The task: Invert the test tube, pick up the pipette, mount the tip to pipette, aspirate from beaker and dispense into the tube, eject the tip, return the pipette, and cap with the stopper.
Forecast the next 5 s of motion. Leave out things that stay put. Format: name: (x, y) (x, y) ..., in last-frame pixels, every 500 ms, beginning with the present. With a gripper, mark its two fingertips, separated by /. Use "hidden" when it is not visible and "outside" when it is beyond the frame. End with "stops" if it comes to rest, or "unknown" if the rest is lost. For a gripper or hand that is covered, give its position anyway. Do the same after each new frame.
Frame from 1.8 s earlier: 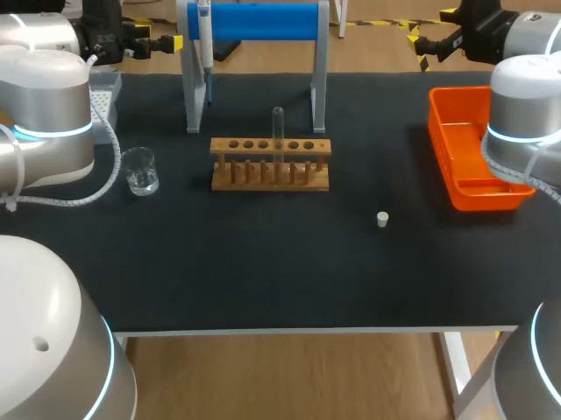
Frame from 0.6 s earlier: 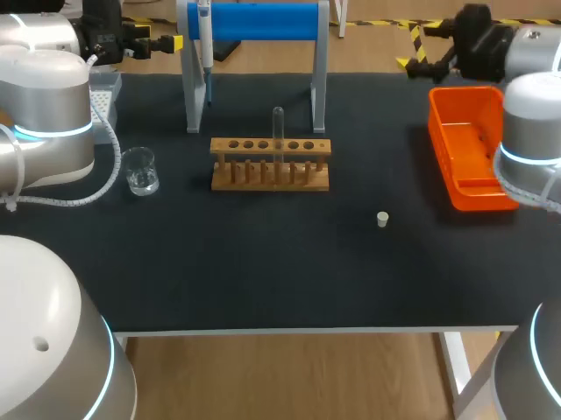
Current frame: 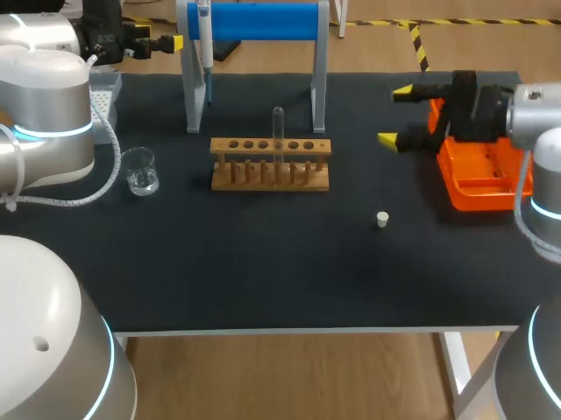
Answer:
robot's left gripper: (151, 30)/(180, 39) (151, 30)/(180, 39) (151, 30)/(180, 39) (166, 40)/(193, 52) (195, 97)/(221, 120) (207, 120)/(233, 147) stops
robot's right gripper: (377, 136)/(388, 99) (361, 153)/(372, 116) (356, 168)/(366, 130) (357, 169)/(367, 130) (357, 169)/(367, 130) (357, 169)/(367, 130) (357, 169)/(367, 130) (341, 160)/(347, 121) (317, 140)/(317, 105) (301, 136)/(296, 104) (285, 138)/(278, 108)

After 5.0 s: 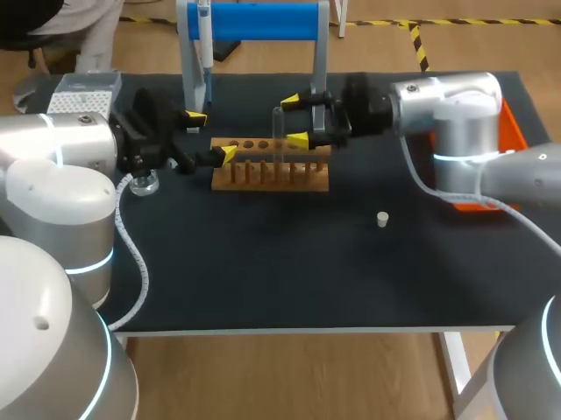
clear glass test tube: (278, 144) (278, 144) (278, 144) (278, 143) (279, 142) (279, 139) (279, 134) (280, 129) (280, 121) (285, 114) (300, 111)
robot's right gripper: (285, 138)/(278, 108) (275, 137)/(269, 113) (268, 134)/(265, 118) (266, 133)/(263, 119) (265, 128)/(264, 122) (264, 128)/(263, 121) (266, 121)/(265, 115) (266, 116)/(265, 109) (267, 107)/(266, 101) (269, 97)/(268, 89) (286, 93)/(284, 86)

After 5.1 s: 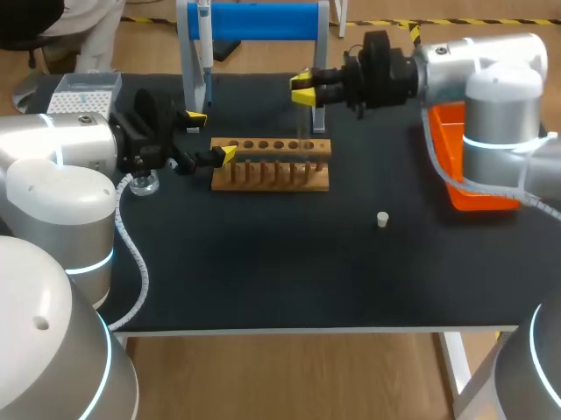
clear glass test tube: (304, 111) (305, 113) (320, 117) (322, 120) (325, 123) (326, 125) stops
robot's left gripper: (207, 120)/(234, 147) (207, 120)/(234, 147) (207, 120)/(234, 147) (207, 120)/(234, 147) (207, 120)/(234, 147) (207, 120)/(234, 147) (207, 120)/(234, 147) (207, 120)/(234, 147) (207, 120)/(234, 147) (228, 114)/(249, 152) (232, 118)/(247, 165)
robot's right gripper: (288, 94)/(287, 86) (289, 95)/(288, 87) (304, 84)/(303, 81) (302, 86)/(301, 89) (303, 86)/(302, 92) (304, 85)/(303, 94) (302, 93)/(301, 102) stops

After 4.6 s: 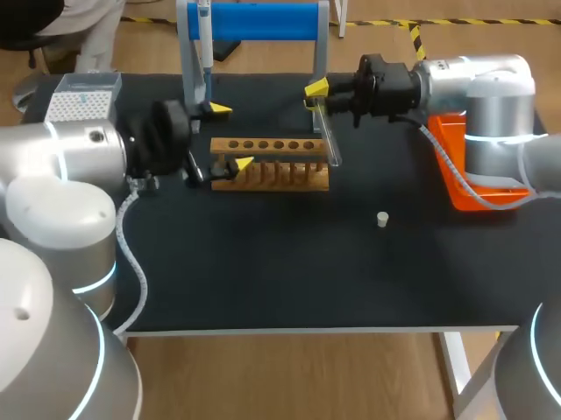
robot's left gripper: (232, 114)/(251, 156) (231, 118)/(246, 165) (241, 116)/(253, 169) (237, 126)/(251, 177) (262, 134)/(260, 176) (269, 138)/(260, 176) (301, 150)/(292, 185) (336, 152)/(327, 185) (355, 144)/(345, 178) (356, 134)/(346, 170) (353, 131)/(344, 166)

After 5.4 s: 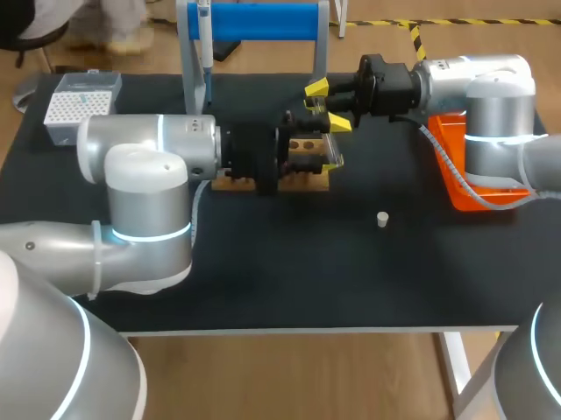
robot's left gripper: (351, 131)/(344, 161) (353, 137)/(348, 158) (352, 145)/(350, 153) stops
robot's right gripper: (302, 93)/(301, 102) (302, 93)/(301, 102) (302, 93)/(301, 101) (303, 85)/(301, 109) (311, 76)/(308, 111) (363, 94)/(361, 121) (372, 131)/(377, 134) (371, 133)/(377, 134) (363, 155)/(370, 135) (348, 163)/(356, 137) (336, 175)/(346, 151)

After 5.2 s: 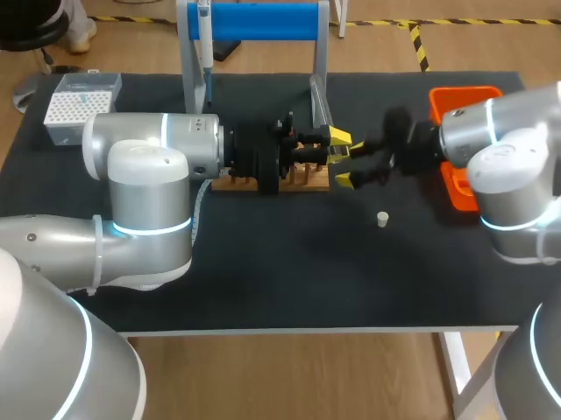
clear glass test tube: (325, 121) (325, 121) (325, 121) (325, 121) (325, 121) (325, 120) (322, 116) (318, 110) (314, 107) (310, 104) (309, 103)
robot's left gripper: (351, 144)/(350, 152) (351, 144)/(350, 152) (351, 144)/(350, 152) (351, 144)/(350, 152) (351, 144)/(350, 152) (351, 144)/(350, 152) (349, 134)/(347, 143) (340, 115)/(339, 126) (330, 104)/(330, 116) (326, 98)/(325, 110) (326, 99)/(325, 110)
robot's right gripper: (335, 180)/(346, 156) (329, 187)/(341, 161) stops

